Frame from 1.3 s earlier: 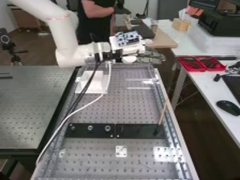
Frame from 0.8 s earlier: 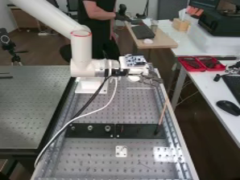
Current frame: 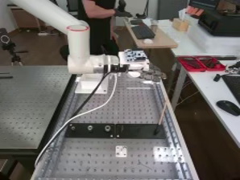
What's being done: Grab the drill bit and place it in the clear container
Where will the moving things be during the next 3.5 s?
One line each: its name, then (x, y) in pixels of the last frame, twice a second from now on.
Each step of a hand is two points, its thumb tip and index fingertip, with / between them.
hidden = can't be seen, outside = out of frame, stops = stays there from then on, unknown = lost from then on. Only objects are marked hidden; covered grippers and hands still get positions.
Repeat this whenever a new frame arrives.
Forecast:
five-fingered robot hand: (149, 63)/(160, 71) (147, 56)/(161, 65) (136, 52)/(156, 63) (126, 52)/(151, 64) (124, 49)/(150, 61) (121, 47)/(149, 58) (119, 43)/(145, 56) (117, 38)/(141, 53)
human hand, black glove on the left: (127, 13)/(132, 16) (123, 9)/(129, 11) (119, 5)/(124, 7) (117, 3)/(122, 5) (116, 1)/(121, 3) (116, 0)/(121, 2) outside outside
human hand, bare on the right: (115, 40)/(118, 42) (128, 34)/(134, 33) (136, 34)/(143, 32) (136, 34)/(143, 32) (136, 34)/(143, 32) (136, 34)/(143, 32) outside outside

